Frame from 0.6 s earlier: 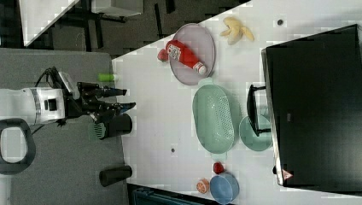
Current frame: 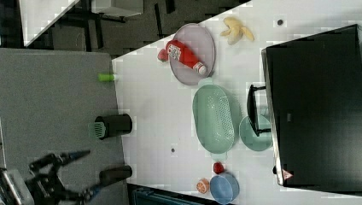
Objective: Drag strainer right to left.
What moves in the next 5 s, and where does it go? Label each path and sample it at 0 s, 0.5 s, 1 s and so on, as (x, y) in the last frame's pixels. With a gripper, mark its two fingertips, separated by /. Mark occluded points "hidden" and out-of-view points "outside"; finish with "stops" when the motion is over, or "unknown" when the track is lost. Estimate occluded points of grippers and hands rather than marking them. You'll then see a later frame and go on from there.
green oval strainer: (216, 119) (216, 119) (216, 119) (216, 119) (216, 121) (208, 121) (198, 120) (188, 120) (179, 121) (170, 122) (163, 124)
robot gripper: (90, 152)/(102, 186) (134, 133)/(144, 163) (178, 115)/(185, 139) (205, 106)/(210, 128) (210, 111)/(212, 133) (204, 112)/(206, 133) (194, 110)/(196, 131) (184, 110)/(186, 130) (174, 111)/(176, 130) (165, 112)/(167, 131) (159, 115)/(161, 133)

